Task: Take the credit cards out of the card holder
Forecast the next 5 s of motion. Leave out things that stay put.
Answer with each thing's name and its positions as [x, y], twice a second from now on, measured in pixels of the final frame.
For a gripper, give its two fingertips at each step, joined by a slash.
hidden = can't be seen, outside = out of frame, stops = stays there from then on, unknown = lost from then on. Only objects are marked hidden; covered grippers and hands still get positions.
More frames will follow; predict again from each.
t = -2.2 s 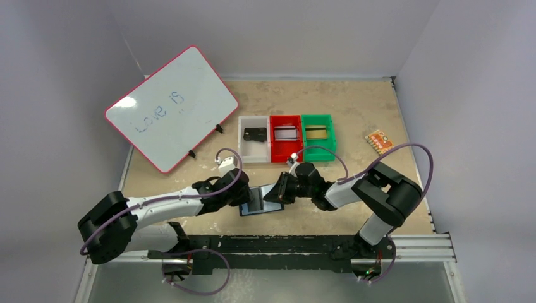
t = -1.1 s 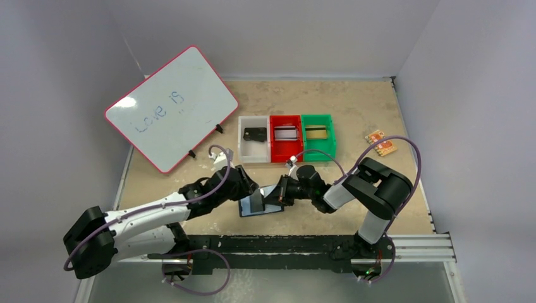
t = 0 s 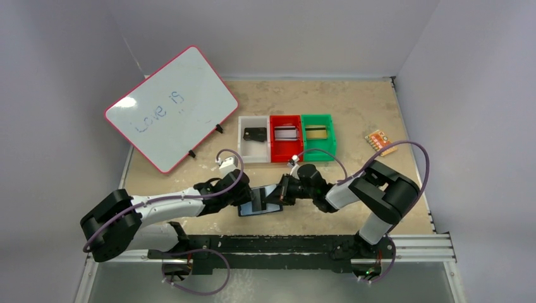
black credit card: [259, 199] [261, 197] [260, 196] [267, 192] [272, 174] [288, 158] [274, 130] [264, 132] [254, 134] hidden hidden
robot's left gripper: [247, 195]/[253, 194] [245, 196]/[250, 195] [247, 196]/[249, 196] [245, 197]/[247, 196] [240, 190]/[247, 188] [204, 174]/[222, 168] [178, 164]/[204, 157] [167, 163]/[191, 153] [164, 162]/[186, 150] stops
robot's right gripper: [264, 199]/[264, 199] [266, 197]/[266, 197] [261, 194]/[262, 195] [270, 190]/[270, 190] [276, 174]/[276, 174] [292, 160]/[292, 160] [277, 130]/[277, 130] [261, 120]/[261, 120] [256, 129]/[256, 129] stops

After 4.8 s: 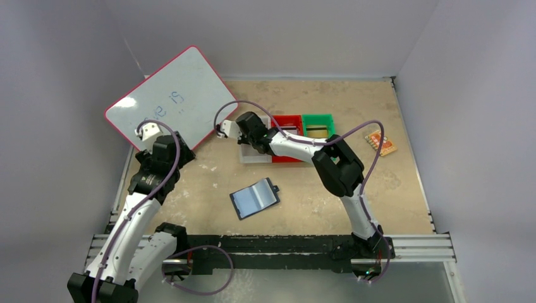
robot's right gripper: [257, 130]/[257, 130] [256, 131]/[256, 131] [256, 138]/[256, 137] [253, 130]/[253, 129] [251, 138]/[251, 138] [253, 150]/[253, 150] [254, 143]/[254, 143] [257, 138]/[257, 138] [255, 138]/[257, 138] [236, 173]/[250, 168] [239, 206]/[254, 200]

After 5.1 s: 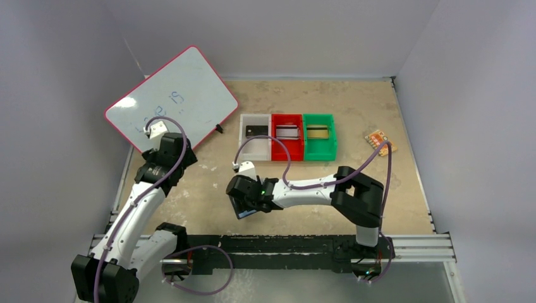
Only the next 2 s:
black card holder with clear sleeves: [253, 198] [254, 200] [267, 204] stops
robot's left gripper: [164, 166]/[186, 155] [165, 167]/[187, 156] [168, 167]/[190, 156] [165, 159]/[188, 147] [154, 159]/[177, 144]
robot's right gripper: [241, 204]/[253, 199] [252, 203]/[257, 202] [253, 203]/[269, 201] [295, 138]/[321, 144] [345, 118]/[370, 127]

